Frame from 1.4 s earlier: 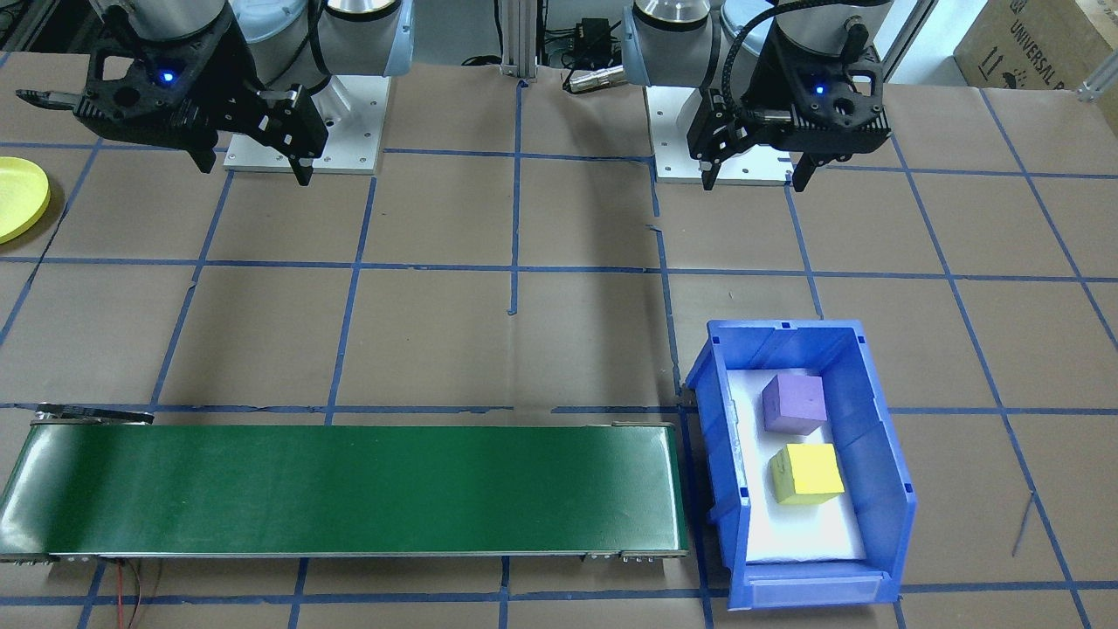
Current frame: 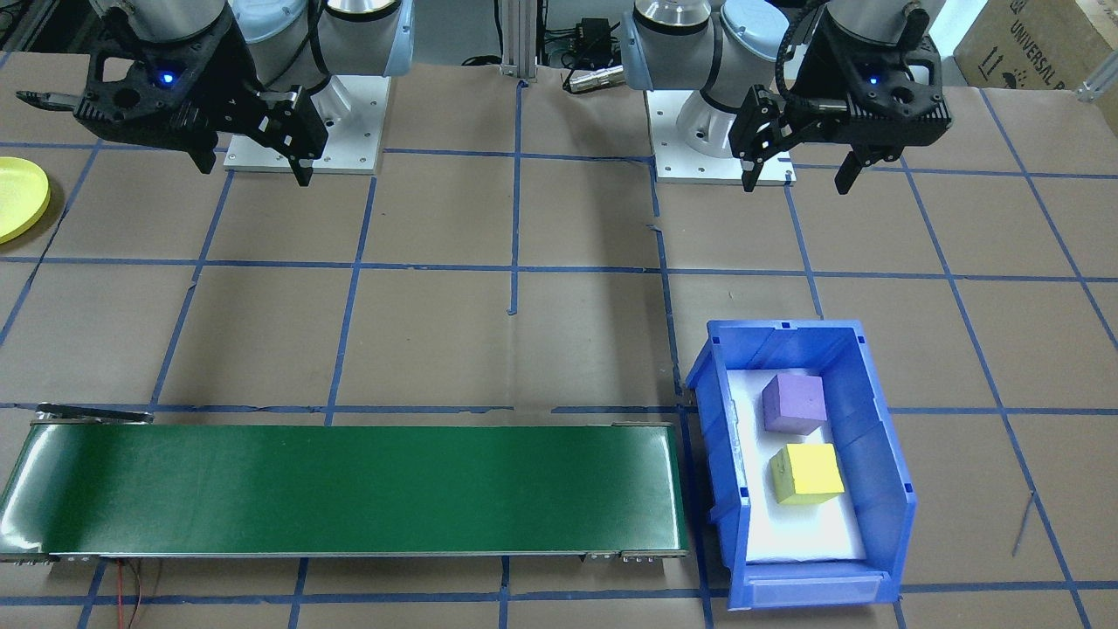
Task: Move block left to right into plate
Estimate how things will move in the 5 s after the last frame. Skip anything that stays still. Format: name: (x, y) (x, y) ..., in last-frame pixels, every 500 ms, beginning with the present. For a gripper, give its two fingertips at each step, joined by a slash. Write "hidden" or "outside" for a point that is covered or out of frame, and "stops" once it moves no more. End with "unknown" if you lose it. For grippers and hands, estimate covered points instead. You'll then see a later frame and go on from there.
purple block: (793, 404) (793, 404) (793, 404) (793, 404) (793, 404) (793, 404) (796, 407) (807, 398) (818, 387) (765, 413) (688, 453)
right gripper: (748, 190)/(842, 192) (767, 270)/(856, 278) (787, 349)/(870, 364) (791, 393)/(868, 410) (782, 403)/(851, 420) (772, 412)/(835, 430) (771, 416)/(828, 425) (781, 401)/(838, 410) (793, 385)/(848, 394) (740, 407)/(796, 415) (662, 444)/(719, 450)

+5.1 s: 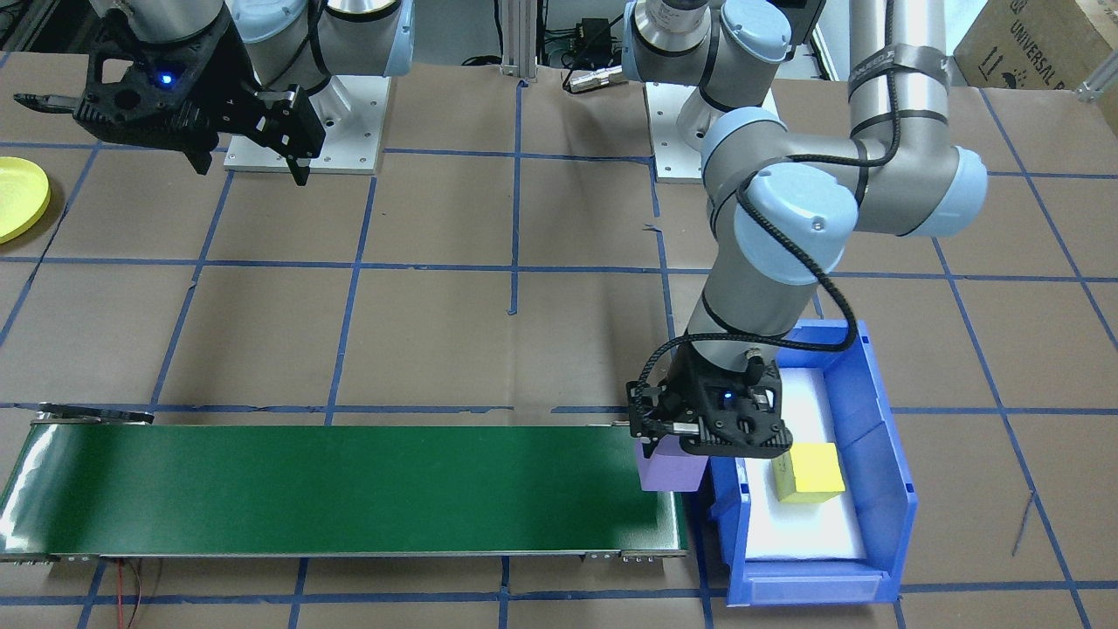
purple block: (671, 461) (634, 462) (598, 463) (569, 463) (542, 463) (514, 463) (486, 463) (459, 464) (431, 464) (405, 465) (380, 465)
yellow block: (807, 474) (807, 474) (807, 474) (807, 474) (807, 474) (808, 475) (809, 477) (809, 464) (810, 450) (767, 449) (689, 463)
left gripper: (203, 173)/(302, 183) (202, 172)/(301, 183) (201, 171)/(301, 182) (202, 171)/(301, 183) (201, 172)/(301, 184) (199, 174)/(298, 185) (196, 176)/(295, 187) (209, 232)/(298, 236) (223, 292)/(301, 290) (207, 350)/(278, 335) (158, 395)/(224, 359)
right gripper: (645, 453)/(702, 458) (652, 449)/(720, 455) (659, 446)/(737, 453) (728, 457)/(801, 469) (779, 468)/(845, 482) (777, 475)/(843, 486) (776, 482)/(840, 491) (781, 463)/(843, 470) (786, 442)/(846, 446) (747, 437)/(803, 440) (680, 444)/(737, 447)

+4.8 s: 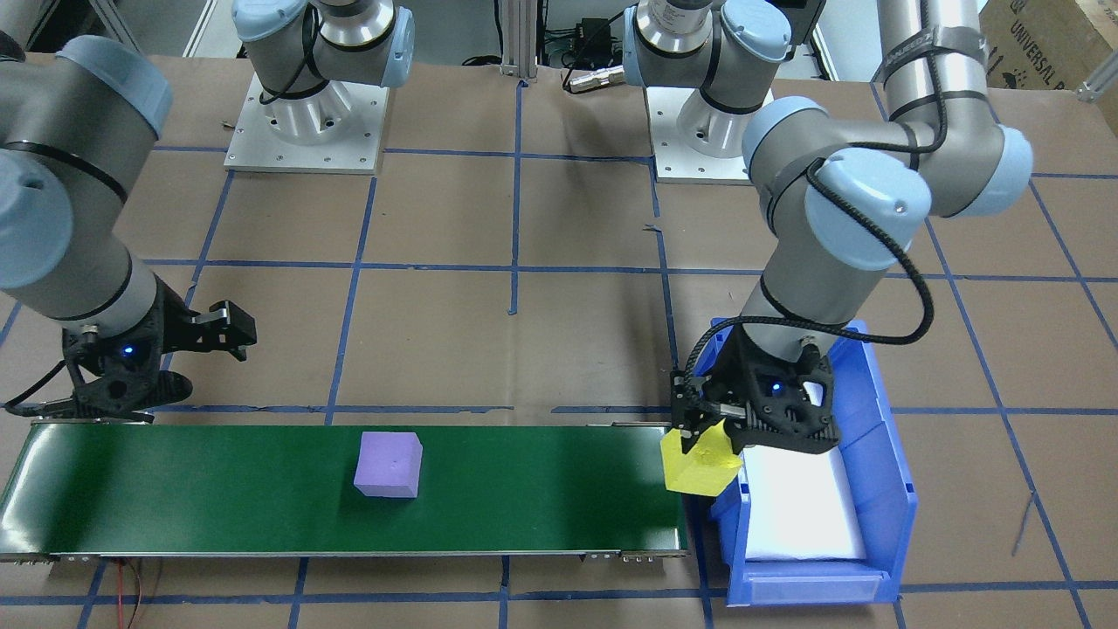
purple block: (388, 465) (363, 465) (338, 465) (312, 465) (282, 465) (253, 465) (227, 465) (200, 465) (169, 465) (138, 465) (113, 468)
yellow block: (701, 460) (666, 468) (632, 477) (599, 484) (570, 484) (543, 484) (517, 484) (490, 484) (459, 484) (428, 484) (397, 484)
left gripper: (171, 388)/(241, 358) (131, 409)/(190, 361) (90, 430)/(140, 364) (66, 449)/(106, 373) (95, 466)/(128, 398) (112, 478)/(144, 416) (100, 482)/(147, 417) (95, 480)/(148, 420) (100, 469)/(148, 425) (105, 458)/(147, 431) (107, 455)/(145, 440)
right gripper: (683, 449)/(735, 451) (675, 435)/(741, 440) (667, 421)/(747, 429) (670, 384)/(762, 393) (711, 273)/(806, 274) (739, 194)/(837, 190) (740, 187)/(837, 184) stops

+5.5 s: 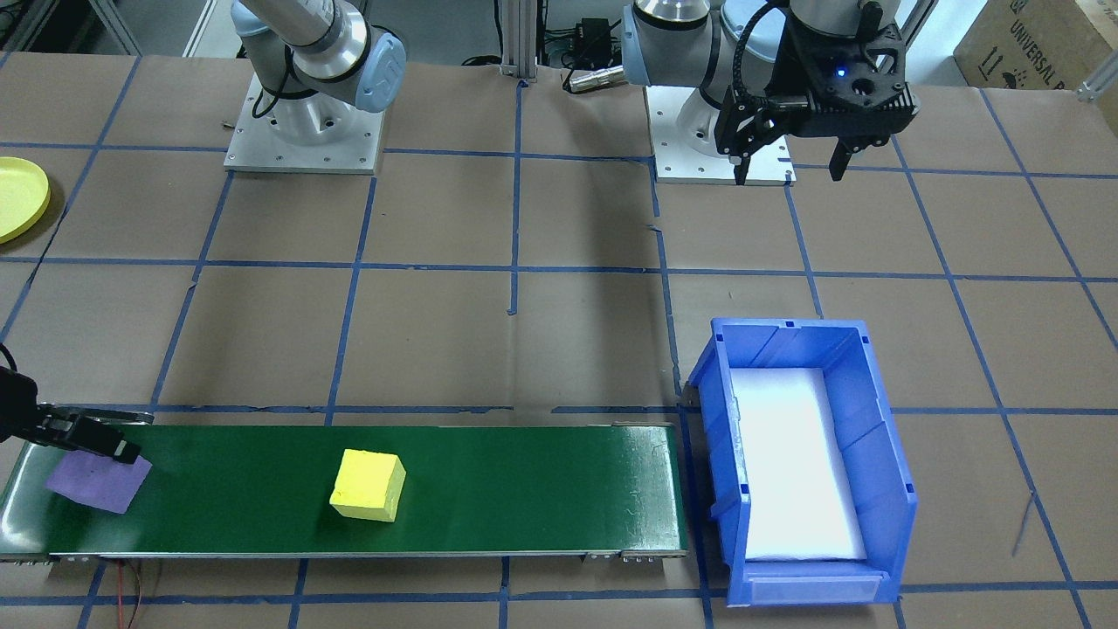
purple block: (100, 479) (65, 454) (42, 439) hidden hidden hidden hidden hidden hidden hidden hidden
yellow block: (367, 484) (344, 484) (318, 484) (287, 484) (256, 484) (224, 484) (191, 484) (160, 484) (130, 484) (101, 485) (73, 486)
left gripper: (101, 468)/(138, 454) (65, 444)/(101, 430) (42, 428)/(77, 414) outside outside outside outside outside outside (39, 446)/(76, 429) (49, 469)/(84, 454)
right gripper: (741, 183)/(837, 180) (741, 183)/(837, 180) (740, 184)/(836, 180) (739, 184)/(835, 180) (737, 185)/(833, 180) (739, 188)/(834, 190) (741, 190)/(836, 202) (744, 195)/(838, 211) (750, 201)/(842, 215) stops

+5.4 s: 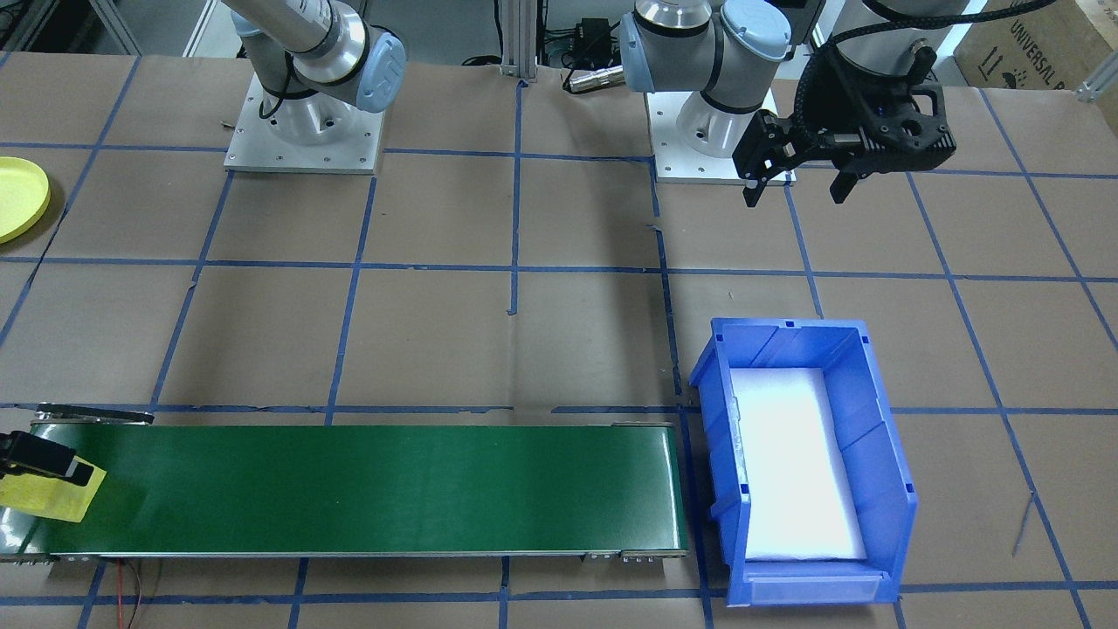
yellow block: (51, 487) (39, 483) (27, 478) hidden hidden hidden hidden hidden hidden hidden hidden
left gripper: (56, 486)/(89, 474) (38, 482)/(71, 470) (21, 478)/(53, 466) outside outside outside outside outside outside outside outside
right gripper: (751, 206)/(837, 203) (753, 208)/(840, 203) (754, 209)/(843, 203) (752, 210)/(840, 203) (748, 210)/(836, 203) (729, 210)/(817, 205) (723, 212)/(811, 210) (724, 218)/(812, 216) stops

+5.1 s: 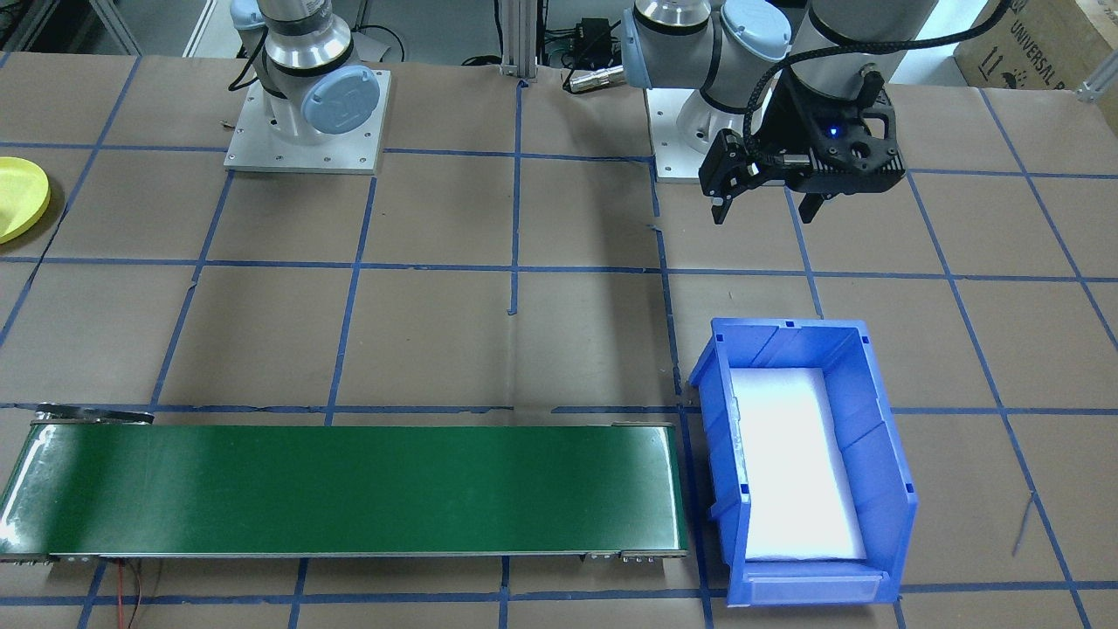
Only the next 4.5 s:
left gripper: outside outside (199, 203)/(299, 206) (211, 196)/(310, 201) (227, 188)/(325, 194) (236, 179)/(334, 186) (232, 168)/(331, 175) (229, 158)/(329, 165) (230, 152)/(329, 158) (231, 147)/(330, 152)

